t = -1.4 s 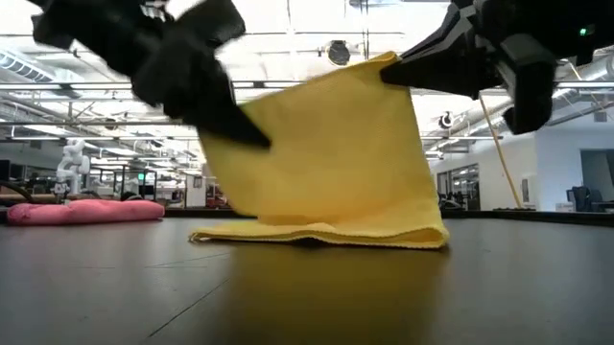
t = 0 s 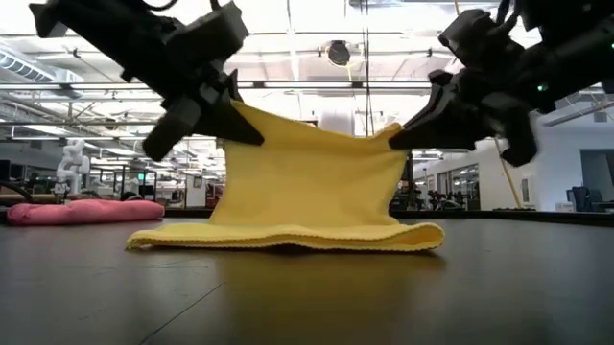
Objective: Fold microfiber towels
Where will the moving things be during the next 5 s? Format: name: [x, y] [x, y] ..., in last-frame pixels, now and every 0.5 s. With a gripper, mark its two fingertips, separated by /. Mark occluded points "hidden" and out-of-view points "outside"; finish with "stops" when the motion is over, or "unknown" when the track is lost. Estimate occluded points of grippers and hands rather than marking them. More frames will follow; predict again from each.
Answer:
yellow microfiber towel: [303, 189] [307, 188] [310, 186] [314, 179] [311, 183] [298, 210] [287, 224] [287, 226] [288, 225] [311, 226] [340, 228]
left gripper: [262, 143]/[261, 139] [248, 157]/[247, 153] [234, 171]/[233, 166] [234, 167]/[233, 162] [221, 172]/[220, 167] [192, 200]/[197, 192] [178, 185]/[199, 174] [204, 166]/[222, 160] [249, 161]/[254, 156] [266, 165]/[269, 160] [275, 171]/[278, 166]
right gripper: [390, 145]/[391, 140] [410, 142]/[411, 137] [430, 140]/[431, 134] [431, 121]/[433, 116] [424, 134]/[426, 127] [437, 180]/[421, 180] [448, 136]/[411, 156] [422, 130]/[398, 142] [392, 148]/[382, 144] [390, 149]/[381, 142] [394, 146]/[384, 139]

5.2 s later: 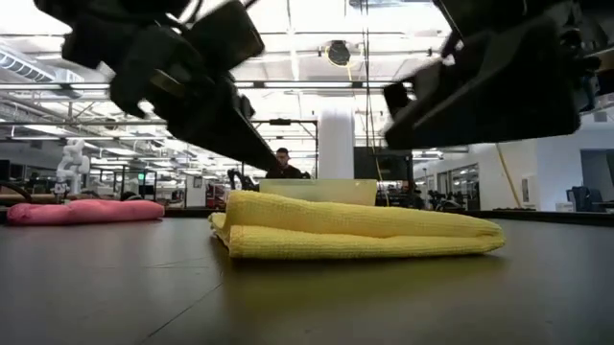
yellow microfiber towel: [352, 228] [347, 218] [345, 192] [359, 169] [352, 172] [333, 193] [320, 201] [315, 209] [312, 206] [305, 204] [307, 207]
left gripper: [279, 173]/[282, 169] [250, 199]/[254, 195] [230, 219]/[235, 215] [229, 212]/[234, 209] [234, 218]/[239, 214] [237, 221]/[241, 216] [220, 228]/[226, 222] [215, 231]/[222, 226] [231, 217]/[237, 213] [240, 143]/[245, 137] [257, 104]/[261, 96]
right gripper: [395, 145]/[386, 138] [372, 190]/[370, 178] [360, 196]/[362, 182] [397, 146]/[393, 133] [363, 139]/[358, 127] [326, 167]/[327, 158] [310, 179]/[312, 172] [304, 192]/[307, 185] [298, 189]/[301, 182] [292, 176]/[296, 158] [302, 130]/[300, 122]

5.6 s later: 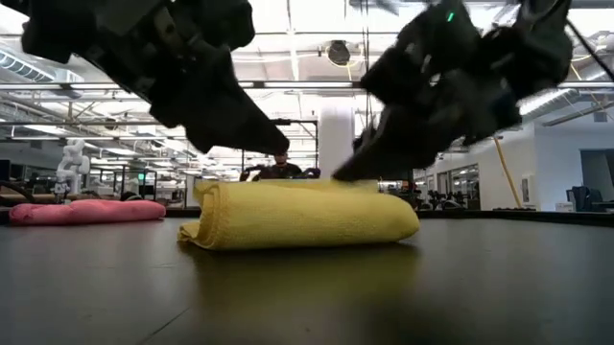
yellow microfiber towel: [302, 216] [279, 220] [258, 219] [243, 218] [251, 218] [272, 218] [284, 219] [296, 219] [300, 218] stops
left gripper: [284, 154]/[289, 147] [225, 204]/[231, 199] [190, 212]/[197, 207] [169, 208]/[177, 203] [197, 179]/[203, 173] [198, 224]/[208, 217] [240, 208]/[248, 202] [282, 193]/[288, 186] [282, 199]/[288, 193] [271, 210]/[278, 205] [270, 210]/[276, 205]
right gripper: [335, 179]/[332, 175] [316, 196]/[314, 192] [323, 207]/[321, 201] [329, 205]/[325, 198] [332, 177]/[328, 170] [354, 226]/[350, 218] [358, 223]/[352, 213] [363, 220]/[354, 208] [367, 188]/[353, 178] [371, 149]/[350, 141] [370, 225]/[336, 190]

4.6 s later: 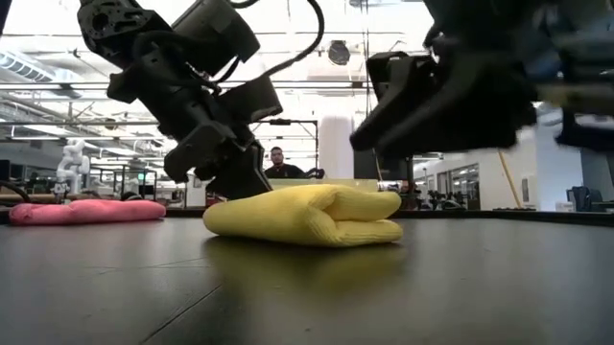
yellow microfiber towel: [303, 217] [301, 218] [296, 217] [306, 177] [315, 137] [319, 125] [319, 130] [313, 130] [306, 130] [302, 131] [305, 142]
left gripper: [270, 211]/[276, 206] [270, 210]/[276, 205] [285, 202]/[292, 198] [267, 173]/[272, 170] [249, 145]/[252, 141] [271, 117]/[273, 107] [307, 98]/[307, 81] [295, 113]/[295, 101] [284, 129]/[282, 120] [276, 141]/[274, 136] [284, 144]/[282, 138]
right gripper: [379, 153]/[350, 143] [367, 242]/[333, 201] [335, 222]/[334, 202] [334, 166]/[334, 152] [332, 111]/[334, 102] [335, 91]/[338, 85] [340, 95]/[343, 89] [343, 102]/[345, 95] [346, 109]/[347, 102] [347, 113]/[348, 105] [342, 113]/[344, 102]

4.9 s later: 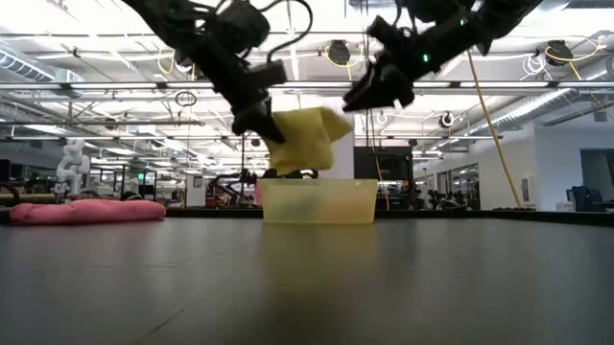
yellow microfiber towel: [303, 140] [310, 149] [308, 160] [314, 177] [319, 190] [321, 194] [325, 197] [328, 200] [330, 202] stops
translucent yellow plastic bin: [319, 201] [319, 201] [319, 201] [319, 201] [319, 201] [319, 201] [324, 200] [327, 200] stops
left gripper: [283, 143]/[281, 137] [287, 150]/[286, 144] [283, 159]/[283, 152] [289, 169]/[289, 164] [288, 181]/[294, 175] [286, 176]/[294, 166] [295, 165]/[300, 159] [295, 180]/[300, 177] [293, 193]/[299, 190] [296, 193]/[301, 191] [301, 189]/[305, 186]
right gripper: [343, 110]/[344, 99] [337, 125]/[341, 115] [332, 137]/[337, 128] [342, 156]/[347, 146] [355, 175]/[359, 168] [359, 177]/[362, 168] [358, 161]/[356, 154] [352, 174]/[349, 169] [353, 191]/[350, 186] stops

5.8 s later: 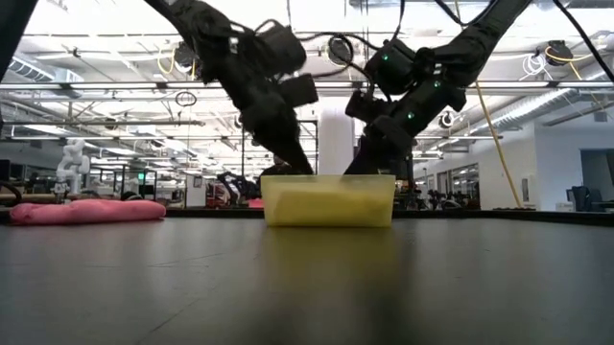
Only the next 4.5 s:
pink microfiber towel: [86, 212] [86, 212] [97, 212] [125, 214] [153, 215] [158, 216] [168, 214] [238, 167] [329, 138] [321, 197]
left gripper: [310, 176]/[314, 173] [215, 171]/[218, 168] [156, 172]/[161, 170] [152, 183]/[164, 183] [148, 194]/[167, 196] [218, 173]/[224, 169] [268, 193]/[272, 188] [290, 211]/[294, 205] outside [262, 128]/[272, 112]
right gripper: [340, 184]/[338, 180] [353, 153]/[350, 148] [374, 128]/[368, 120] [406, 114]/[394, 98] [437, 100]/[421, 75] [442, 96]/[421, 72] [443, 99]/[418, 79] [436, 101]/[418, 88] [423, 103]/[418, 97] [422, 107]/[418, 101]

